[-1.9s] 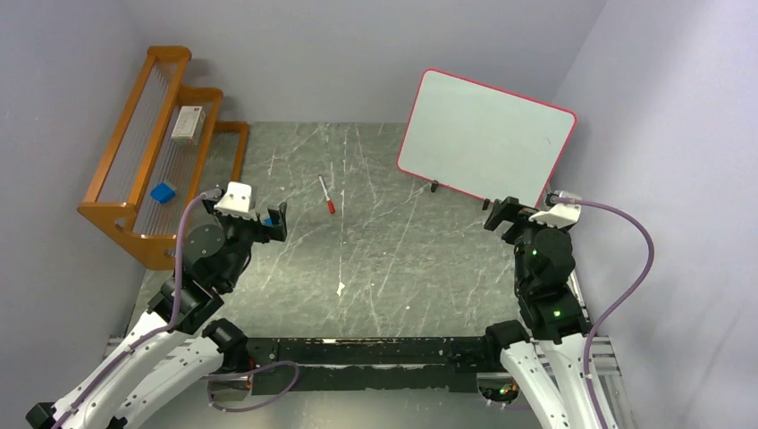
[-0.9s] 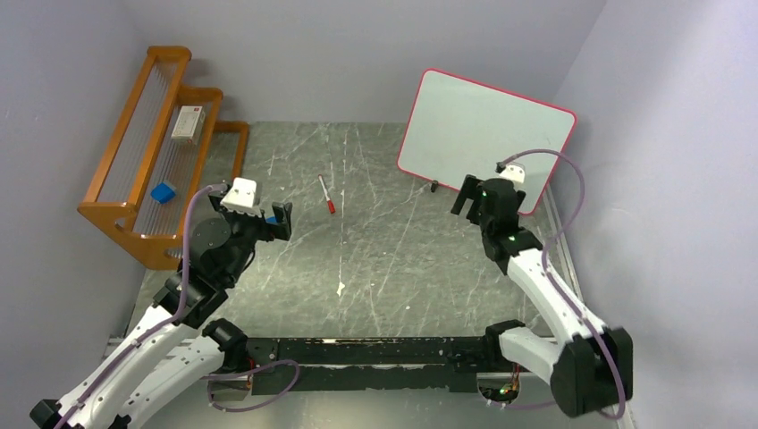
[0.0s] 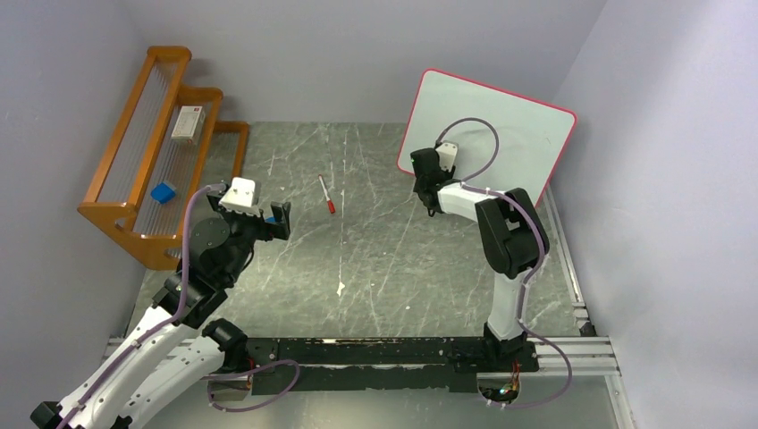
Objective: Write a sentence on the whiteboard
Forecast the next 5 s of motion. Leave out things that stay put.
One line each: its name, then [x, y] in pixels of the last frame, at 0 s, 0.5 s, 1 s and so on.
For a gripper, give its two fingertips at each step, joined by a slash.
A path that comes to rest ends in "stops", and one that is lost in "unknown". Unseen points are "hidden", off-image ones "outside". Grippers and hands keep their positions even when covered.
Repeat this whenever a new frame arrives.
red-framed whiteboard: [483, 141] [481, 142] [464, 154] [442, 174] [432, 187] [429, 193] stops
white marker: [326, 192] [326, 192] [326, 192] [326, 192] [326, 192] [326, 192] [326, 192] [326, 192] [326, 192] [326, 192] [315, 204]
red marker cap: [332, 207] [332, 207] [332, 207] [332, 207] [332, 207] [332, 207] [332, 207] [332, 207] [332, 207] [332, 207] [315, 219]
robot's left gripper: [249, 193]/[288, 201] [251, 193]/[290, 202] [251, 193]/[290, 202] [251, 193]/[289, 201] [246, 194]/[285, 200] [246, 195]/[284, 198] [259, 191]/[296, 192] [291, 188]/[321, 185] [310, 187]/[334, 185] [318, 194]/[332, 194] [312, 210]/[314, 211]
robot's right gripper: [425, 184]/[438, 188] [433, 189]/[434, 189] [422, 208]/[424, 208] [404, 238]/[407, 238] [403, 254]/[405, 254] [400, 260]/[404, 259] [388, 253]/[413, 250] [406, 231]/[440, 229] [429, 222]/[467, 223] stops

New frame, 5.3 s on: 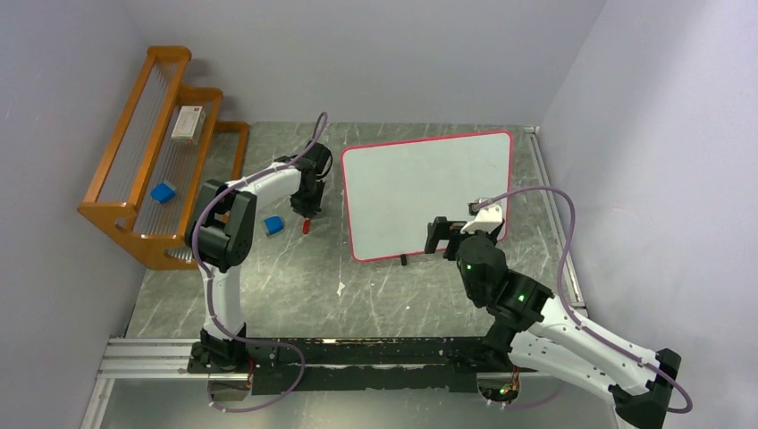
white marker: [309, 211] [302, 219] hidden hidden hidden hidden hidden hidden hidden [375, 217] [375, 220]
red marker cap: [306, 226] [297, 234] hidden hidden hidden hidden hidden hidden hidden [356, 221] [355, 223]
robot's left gripper: [307, 216]/[311, 217] [302, 224]/[303, 224] [284, 204]/[285, 204] [312, 203]/[312, 203] [339, 210]/[339, 211] [358, 214]/[358, 215] [364, 213]/[364, 214] [365, 211]/[365, 212] [343, 196]/[349, 207] [351, 209]/[355, 225] [360, 229]/[360, 234]
robot's right gripper: [430, 223]/[468, 223] [426, 224]/[464, 223] [409, 218]/[446, 211] [404, 198]/[435, 190] [382, 205]/[402, 196] [375, 202]/[389, 196] [369, 206]/[378, 203] [371, 207]/[372, 206] [376, 207]/[378, 206] [380, 215]/[381, 214] [379, 218]/[379, 216]

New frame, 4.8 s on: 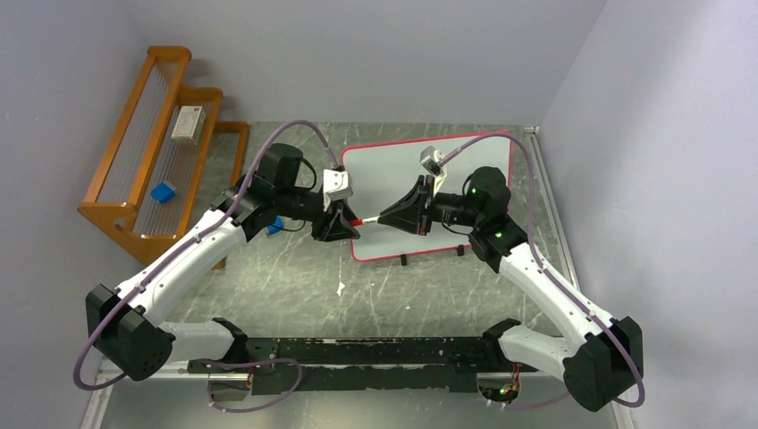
white marker: [375, 219] [375, 220] [375, 222] [375, 222] [375, 222] [375, 223] [377, 223] [385, 216] [398, 200] [406, 203] [404, 205]
red marker cap: [355, 223] [354, 224] [355, 225] [355, 225] [354, 225] [354, 226] [355, 226] [350, 221] [322, 194] hidden hidden
robot's left gripper: [359, 223]/[359, 235] [360, 228]/[359, 234] [363, 230]/[362, 235] [361, 232]/[361, 234] [360, 233]/[360, 235] [360, 234]/[360, 236] [361, 234]/[361, 236] [355, 228]/[356, 230] [324, 200]/[326, 202] [305, 218]/[307, 218] [302, 234]/[305, 234]
robot's right gripper: [379, 217]/[379, 215] [379, 219]/[379, 217] [378, 220]/[379, 218] [376, 225]/[377, 217] [375, 226]/[376, 217] [374, 222]/[375, 218] [377, 220]/[378, 218] [397, 213]/[397, 211] [409, 200]/[410, 198] [415, 202]/[416, 201] [413, 206]/[414, 204]

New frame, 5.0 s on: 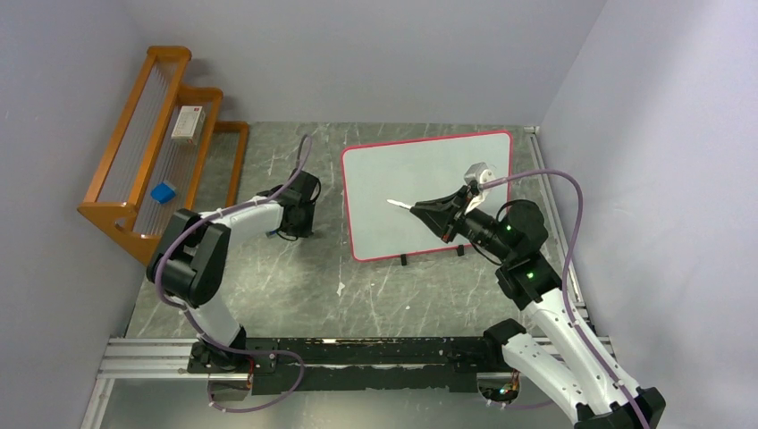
white marker: [404, 205] [404, 206] [404, 207] [405, 207] [404, 207] [402, 208] [398, 211] [384, 215] [370, 213] [364, 206] hidden
robot's left gripper: [302, 234]/[305, 234] [300, 232]/[308, 233] [287, 209]/[308, 209] [299, 184]/[318, 187] [340, 180]/[348, 184] [349, 183]/[352, 185] [349, 191]/[349, 192] [338, 201]/[338, 201] stops
robot's right gripper: [413, 206]/[414, 204] [412, 207]/[413, 205] [413, 208]/[415, 206] [413, 208]/[414, 206] [412, 207]/[413, 206] [410, 208]/[412, 206] [408, 209]/[410, 207] [389, 218]/[390, 216] [366, 215]/[368, 213] [365, 203]/[367, 202] [355, 198]/[358, 196]

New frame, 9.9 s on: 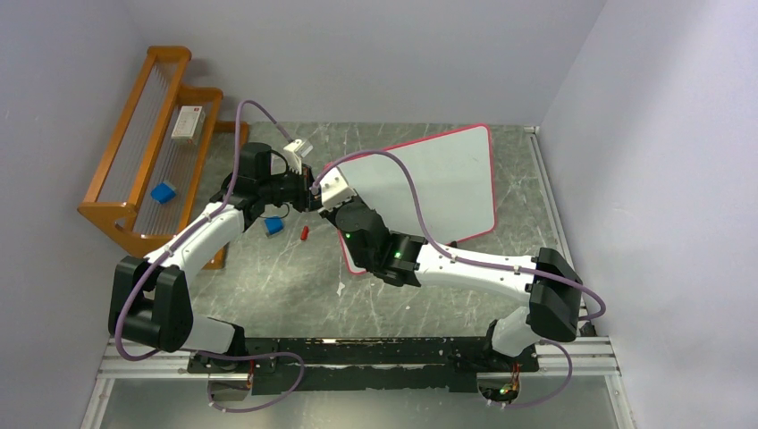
robot's right gripper: [342, 191]/[344, 190] [349, 189]/[351, 188] [350, 190]/[352, 189] [349, 190]/[351, 189] [348, 191]/[350, 189] [348, 191]/[350, 189] [349, 195]/[351, 193] [351, 201]/[353, 200] stops

